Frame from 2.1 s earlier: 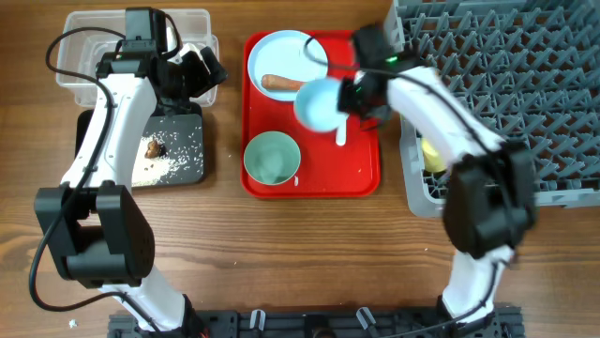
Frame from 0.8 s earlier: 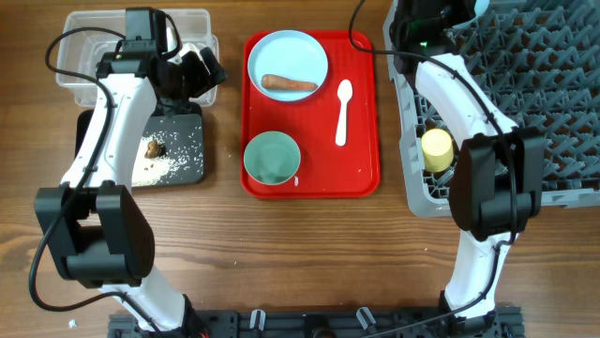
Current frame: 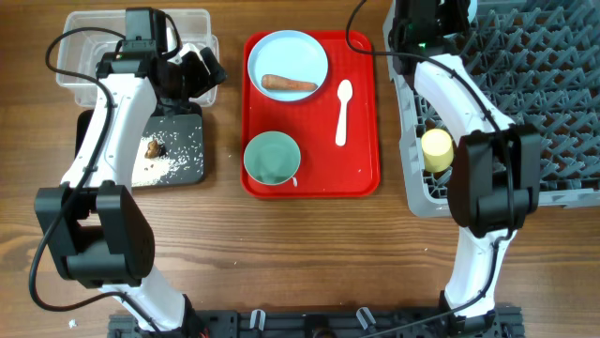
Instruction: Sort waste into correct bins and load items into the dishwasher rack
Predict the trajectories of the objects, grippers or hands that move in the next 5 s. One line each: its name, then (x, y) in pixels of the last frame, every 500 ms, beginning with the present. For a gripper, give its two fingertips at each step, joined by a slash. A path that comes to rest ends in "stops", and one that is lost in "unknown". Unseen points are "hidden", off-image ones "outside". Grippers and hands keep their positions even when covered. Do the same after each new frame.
light blue bowl: (456, 10) (446, 12) (427, 15) (427, 28) (424, 43) hidden hidden hidden (421, 50) stops
green bowl: (272, 158) (272, 158) (272, 158) (272, 158) (272, 158) (272, 158) (273, 157) (274, 156) (278, 153) (321, 119) (450, 65)
robot's right gripper: outside (461, 12)/(461, 12) (433, 15)/(435, 14) (428, 25)/(436, 19) (413, 44)/(448, 31) (368, 19)/(419, 8) (277, 132)/(304, 132) (293, 155)/(306, 157) (302, 160)/(302, 160) (338, 125)/(339, 126) (520, 65)/(521, 66)

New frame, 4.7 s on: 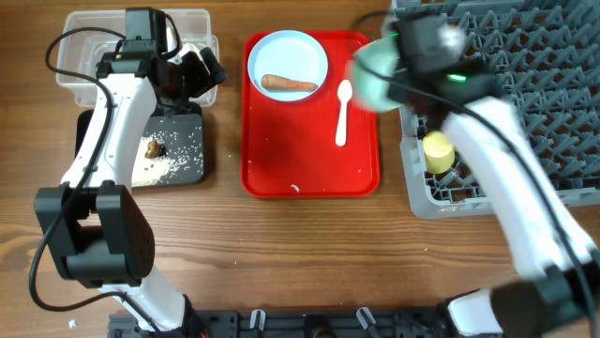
green bowl: (382, 75) (496, 58) (489, 69) (477, 74) (474, 75) (474, 75) (479, 76) (479, 76) (469, 82) (475, 72) (483, 44)
robot's right gripper: (426, 81)/(426, 81) (516, 62)/(516, 62) (499, 61)/(499, 61) (486, 64)/(487, 63) (483, 68)/(484, 68) (483, 69)/(484, 69) (492, 58)/(492, 58) (489, 59)/(489, 59) (469, 59)/(469, 58) (475, 56)/(476, 54) (476, 51)/(476, 50)

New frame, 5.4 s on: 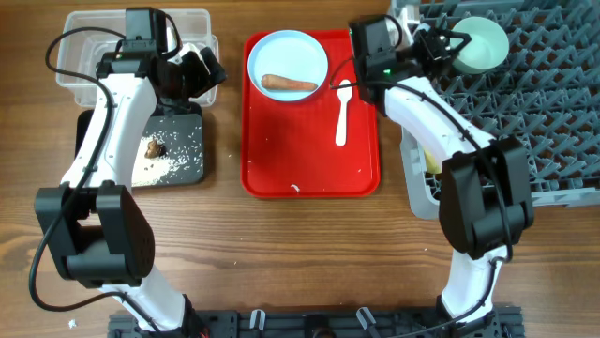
green bowl: (479, 45) (479, 45) (479, 45) (479, 45) (479, 45) (480, 45) (484, 45) (492, 45) (513, 35) (495, 54) (471, 78)
robot's right gripper: (457, 47)/(468, 36) outside (429, 10)/(471, 4) (519, 29)/(558, 61) (503, 61)/(517, 81) (498, 62)/(510, 78) (495, 68)/(498, 71) (498, 66)/(498, 66) (559, 50)/(559, 51) (516, 67)/(517, 67) (481, 73)/(481, 73)

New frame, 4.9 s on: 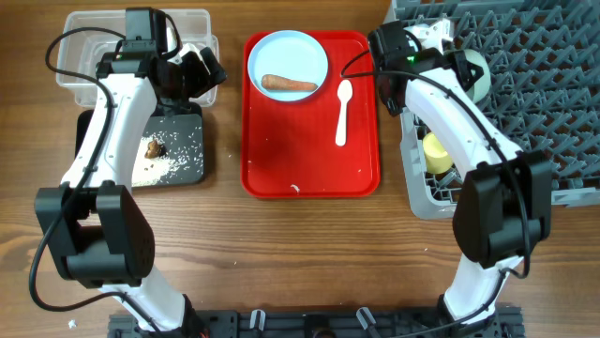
green bowl: (471, 77) (468, 80) (456, 88) hidden hidden hidden (435, 104) stops
robot's left gripper: (189, 97)/(225, 74) (189, 97)/(225, 74) (189, 97)/(225, 74) (189, 97)/(225, 74) (189, 97)/(225, 74) (189, 97)/(225, 74) (189, 97)/(225, 74) (189, 97)/(225, 74) (193, 83)/(227, 59) (254, 59)/(290, 42) (276, 82)/(303, 61)
robot's right gripper: (481, 72)/(481, 72) (477, 77)/(477, 77) (460, 94)/(467, 90) (415, 106)/(446, 86) (342, 45)/(384, 30) (296, 16)/(333, 16) (286, 54)/(312, 55) (278, 66)/(300, 57) (304, 44)/(326, 41) (331, 20)/(360, 17) (335, 32)/(368, 30)

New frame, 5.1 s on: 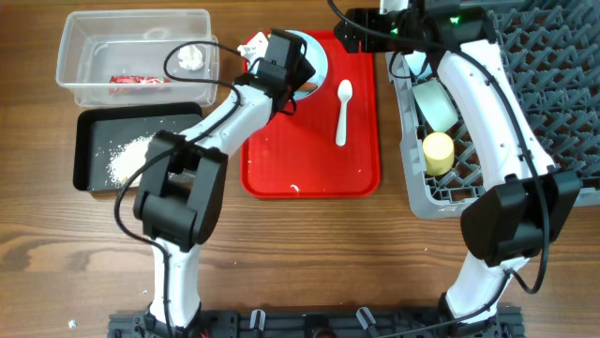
light blue plate: (288, 66) (287, 69) (291, 94) (295, 97) stops
carrot: (289, 84) (289, 84) (283, 113) (285, 113) (200, 109) (139, 146) (150, 154) stops
brown food scrap: hidden (155, 148) hidden hidden (155, 148) (155, 148) (157, 140) (165, 143) stops
robot's left gripper: (277, 84)/(303, 63) (276, 94)/(299, 71) (269, 115)/(284, 101) (277, 112)/(282, 107) (198, 81)/(203, 75) (124, 150)/(125, 143) (138, 164)/(140, 138) (113, 146)/(126, 101) (105, 142)/(125, 97) stops
robot's right gripper: (335, 32)/(368, 30) (336, 34)/(369, 33) (336, 36)/(369, 34) (335, 37)/(370, 36) (335, 38)/(371, 36) (334, 41)/(372, 40) (335, 45)/(372, 44) (319, 47)/(357, 46) (311, 87)/(345, 92) (314, 108)/(331, 112) (312, 110)/(330, 114)

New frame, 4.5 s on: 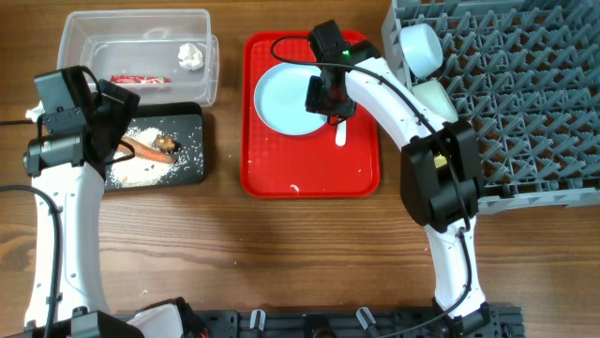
light blue plate: (294, 98) (298, 101) (300, 102) (300, 102) (300, 102) (300, 102) (299, 102) (298, 102) (290, 101) (336, 45) (390, 9)
white plastic spoon: (343, 112) (343, 112) (343, 112) (343, 112) (343, 112) (343, 112) (346, 113) (353, 116) stops
robot's right gripper: (314, 108)/(331, 112) (312, 110)/(330, 114) (316, 99)/(338, 104) (327, 124)/(346, 129) (326, 111)/(345, 116) (324, 103)/(341, 107) (322, 105)/(340, 110) (319, 103)/(340, 108) (324, 109)/(329, 111) (334, 88)/(334, 88) outside

